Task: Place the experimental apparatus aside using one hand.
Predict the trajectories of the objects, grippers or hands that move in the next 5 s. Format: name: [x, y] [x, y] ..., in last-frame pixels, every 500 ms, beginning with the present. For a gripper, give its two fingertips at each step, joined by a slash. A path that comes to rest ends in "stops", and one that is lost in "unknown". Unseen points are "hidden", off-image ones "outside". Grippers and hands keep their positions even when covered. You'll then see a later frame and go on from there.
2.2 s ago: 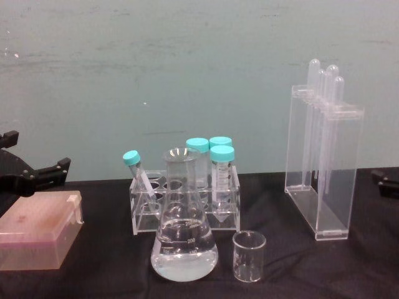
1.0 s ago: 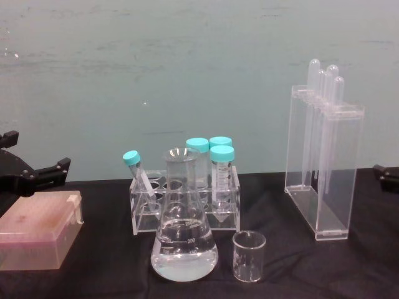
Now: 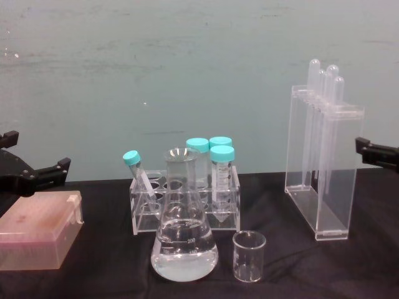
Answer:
robot's right gripper: [361, 144]/outside [343, 144]/[393, 123] [327, 135]/[379, 117] [321, 118]/[376, 105] [315, 105]/[371, 96] [306, 104]/[361, 95] [304, 104]/[358, 96] [302, 106]/[356, 98] [300, 106]/[353, 99] stops

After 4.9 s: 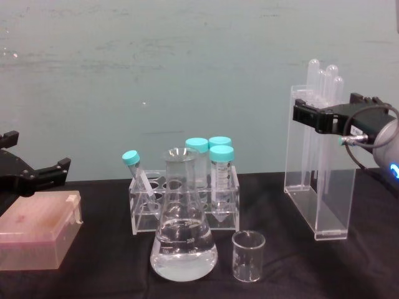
robot's right gripper: [299, 106]/[352, 99] [299, 107]/[352, 100] [298, 107]/[350, 100] [296, 108]/[348, 101] [298, 107]/[350, 99] [298, 107]/[350, 99] [301, 107]/[347, 100] [308, 106]/[339, 101] [308, 106]/[340, 101] [313, 105]/[345, 100] [316, 98]/[348, 94]

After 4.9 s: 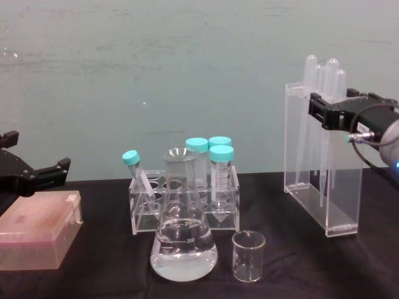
clear acrylic pipette rack with droppers: [325, 153] [329, 149] [342, 145] [363, 143] [384, 141] [398, 141] [398, 142] [398, 142] [398, 142] [398, 144] [398, 147]
robot's right gripper: [315, 100]/[347, 95] [320, 94]/[353, 90] [334, 90]/[367, 86] [354, 87]/[387, 83] [377, 85]/outside outside outside outside outside outside outside

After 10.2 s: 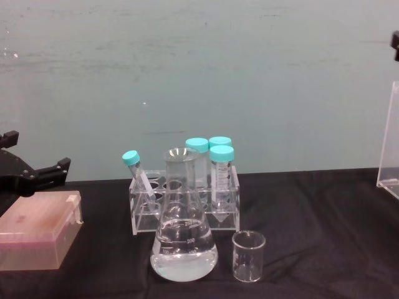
robot's right gripper: [397, 37]/outside [342, 57]/[384, 37] [301, 107]/[334, 88] [272, 154]/[298, 131] [243, 189]/[266, 160] [230, 223]/[250, 189] [232, 237]/[251, 201] [233, 242]/[251, 207] [229, 246]/[247, 212] [229, 252]/[246, 217] [228, 259]/[245, 223]

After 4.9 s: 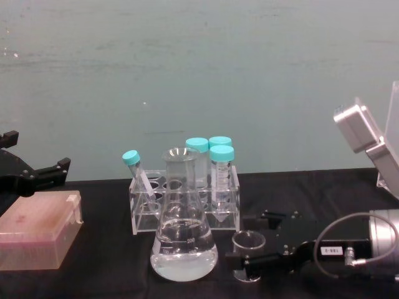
small glass beaker: [248, 256] [248, 256] [248, 256] [248, 256] [248, 256] [248, 255] [254, 245] [266, 223] [281, 199] [293, 174] [297, 159]
robot's right gripper: [228, 258]/[245, 222] [228, 263]/[245, 227] [229, 262]/[246, 226] [228, 261]/[246, 226] [229, 256]/[243, 229] [232, 252]/[241, 233] [234, 249]/[243, 230] [247, 220]/[260, 203] [274, 192]/[289, 179] [277, 168]/[294, 156] [281, 154]/[300, 143]

